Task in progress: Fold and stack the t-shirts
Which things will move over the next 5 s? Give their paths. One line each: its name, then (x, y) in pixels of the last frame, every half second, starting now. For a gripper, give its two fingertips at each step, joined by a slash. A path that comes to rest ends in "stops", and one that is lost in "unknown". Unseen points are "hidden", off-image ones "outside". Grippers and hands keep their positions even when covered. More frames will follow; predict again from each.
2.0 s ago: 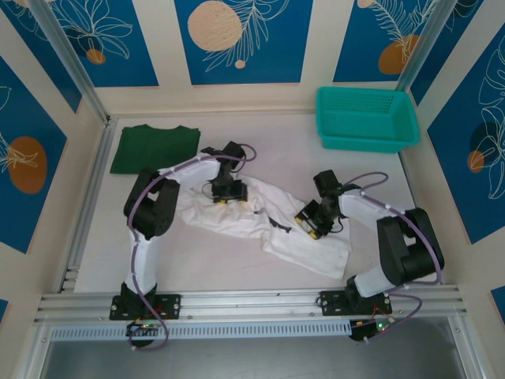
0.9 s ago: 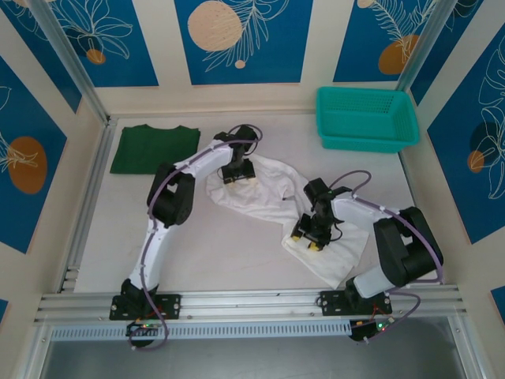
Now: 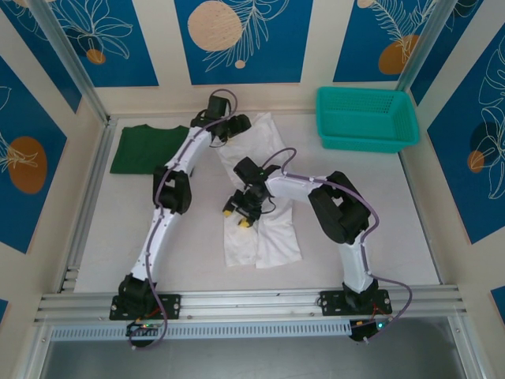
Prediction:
white t-shirt: (257, 192) (257, 192) (259, 192) (252, 195) (247, 196) (247, 193) (246, 189) stops
robot's left gripper: (234, 133)/(248, 125) (217, 155)/(227, 151) (227, 155)/(237, 152) (229, 151)/(240, 145) (227, 142)/(243, 134) (216, 153)/(227, 150) (228, 163)/(239, 161) (209, 159)/(231, 153) (201, 226)/(215, 221) (201, 260)/(212, 255) (209, 256)/(210, 255)
robot's right gripper: (228, 215)/(240, 223) (230, 210)/(243, 214) (228, 239)/(240, 241) (202, 248)/(215, 249) (215, 225)/(228, 226) (266, 175)/(276, 179) (262, 160)/(272, 165) (263, 156)/(276, 162) (273, 224)/(286, 231) (270, 254)/(281, 259) (277, 258)/(281, 260)

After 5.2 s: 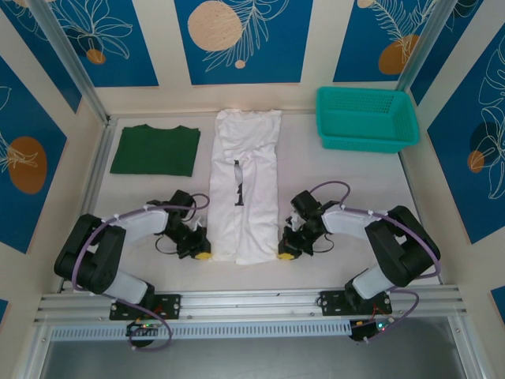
white t-shirt: (245, 188) (249, 189) (253, 188) (252, 174) (252, 169) (252, 169) (252, 170) (249, 186) (247, 195) stops
robot's left gripper: (210, 256)/(210, 256) (211, 267)/(211, 267) (221, 240)/(221, 240) (220, 190)/(220, 190) (218, 173)/(220, 172) (203, 175)/(218, 167) (240, 206)/(245, 204) (223, 234)/(229, 233) (216, 221)/(230, 218) (226, 210)/(240, 205) (223, 195)/(237, 188)
robot's right gripper: (280, 256)/(280, 256) (291, 277)/(292, 278) (291, 243)/(292, 243) (285, 181)/(285, 182) (283, 172)/(283, 172) (286, 167)/(294, 175) (270, 206)/(272, 208) (271, 233)/(275, 236) (271, 222)/(277, 226) (269, 209)/(272, 211) (270, 198)/(276, 202)

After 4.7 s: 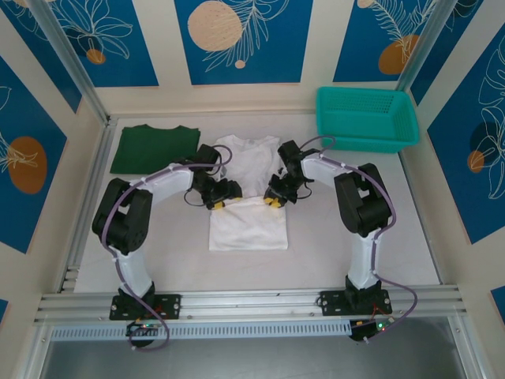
white t-shirt: (247, 195) (249, 193) (249, 193) (249, 193) (249, 193) (249, 198) (250, 201) (251, 197) (249, 192) (247, 186) (244, 181)
robot's left gripper: (224, 205)/(239, 199) (220, 182)/(235, 174) (213, 210)/(229, 205) (210, 260)/(224, 252) (216, 251)/(223, 248) (217, 244)/(217, 244) (209, 260)/(209, 260) (217, 210)/(217, 210) (216, 164)/(216, 164) (205, 148)/(214, 141) (234, 175)/(242, 172)
robot's right gripper: (267, 202)/(271, 204) (272, 192)/(278, 197) (281, 206)/(291, 213) (284, 241)/(295, 248) (287, 242)/(291, 245) (291, 244)/(292, 244) (291, 265)/(292, 266) (290, 218)/(290, 218) (280, 166)/(281, 166) (279, 145)/(288, 155) (254, 177)/(260, 183)

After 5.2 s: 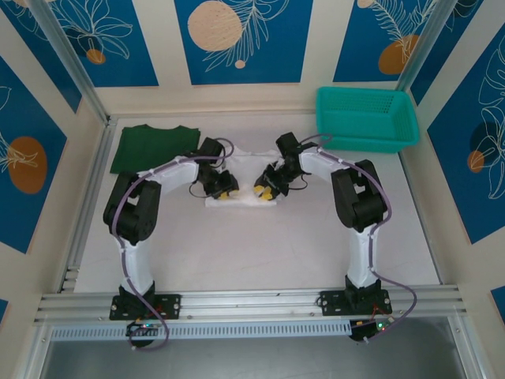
white t-shirt: (243, 179) (239, 204) (237, 216) (237, 214) (237, 209) (232, 196) (228, 187) stops
robot's left gripper: (229, 194)/(236, 191) (225, 222)/(231, 221) (202, 204)/(217, 198) (201, 196)/(212, 190) (210, 190)/(210, 190) (202, 170)/(202, 170) (177, 164)/(191, 157) (213, 169)/(221, 165) (207, 166)/(219, 160) (216, 163)/(225, 159) (201, 190)/(213, 185)
robot's right gripper: (255, 191)/(260, 196) (265, 225)/(269, 227) (269, 208)/(280, 214) (264, 183)/(275, 189) (268, 188)/(268, 188) (272, 165)/(272, 165) (270, 150)/(278, 157) (241, 188)/(247, 192) (249, 212)/(255, 216) (255, 208)/(261, 211) (246, 172)/(250, 176)

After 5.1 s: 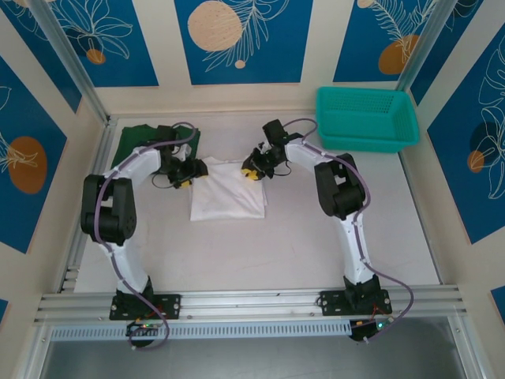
white t-shirt: (227, 189) (233, 188) (237, 188) (239, 188) (238, 187) (244, 176) (229, 162) (208, 148) (174, 137) (163, 136) (161, 146)
robot's left gripper: (193, 184)/(207, 177) (195, 191)/(209, 184) (207, 187)/(220, 181) (195, 183)/(213, 177) (204, 180)/(214, 178) (229, 162)/(229, 162) (218, 116)/(219, 116) (197, 122)/(198, 122) (164, 113)/(164, 113) (148, 110)/(149, 110) (110, 134)/(136, 129)
robot's right gripper: (243, 172)/(247, 175) (250, 170)/(256, 176) (253, 174)/(259, 180) (256, 173)/(263, 179) (256, 174)/(262, 180) (259, 164)/(267, 170) (297, 178)/(307, 186) (301, 185)/(311, 194) (294, 190)/(304, 198) (285, 193)/(296, 201) (285, 191)/(297, 199)

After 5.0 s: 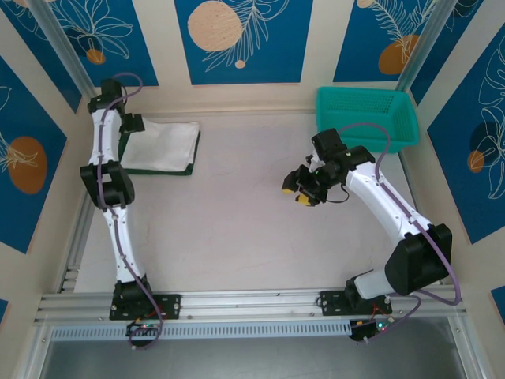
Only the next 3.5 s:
robot's left gripper: (110, 134)/(136, 129) (117, 130)/(139, 112) (112, 196)/(137, 180) (115, 203)/(141, 190) (130, 188)/(157, 182) (149, 182)/(176, 183) (153, 181)/(180, 183) (153, 181)/(180, 183)
robot's right gripper: (285, 191)/(297, 199) (316, 171)/(333, 180) (346, 184)/(375, 195) (340, 185)/(367, 192) (332, 184)/(358, 189) (314, 183)/(340, 181) (320, 171)/(345, 169) (319, 173)/(345, 172)

